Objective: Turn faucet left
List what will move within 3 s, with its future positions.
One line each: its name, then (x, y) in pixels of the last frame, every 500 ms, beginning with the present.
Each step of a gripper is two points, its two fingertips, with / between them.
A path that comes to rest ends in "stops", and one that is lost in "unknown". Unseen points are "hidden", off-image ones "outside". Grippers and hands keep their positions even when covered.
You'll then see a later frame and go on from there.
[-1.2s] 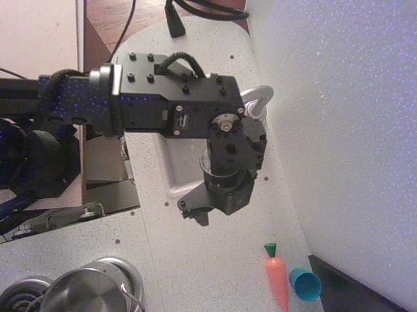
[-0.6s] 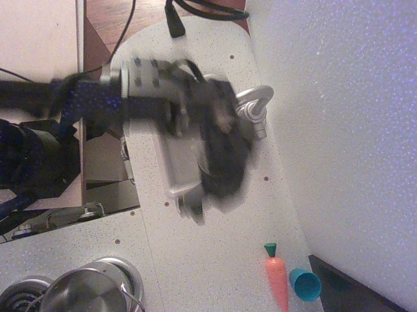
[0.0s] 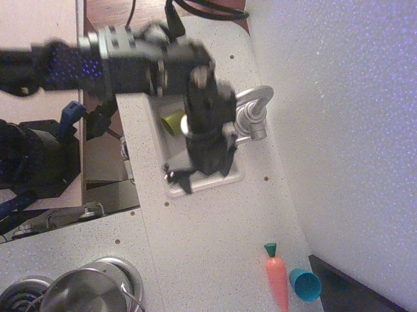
silver faucet: (250, 109) (250, 107) (252, 99) stops
black robot gripper: (190, 193)/(225, 176) (189, 175)/(227, 155) (197, 140)/(230, 118) (204, 112)/(233, 87) (208, 85)/(235, 58) (206, 76)/(233, 49) (205, 82)/(233, 56)

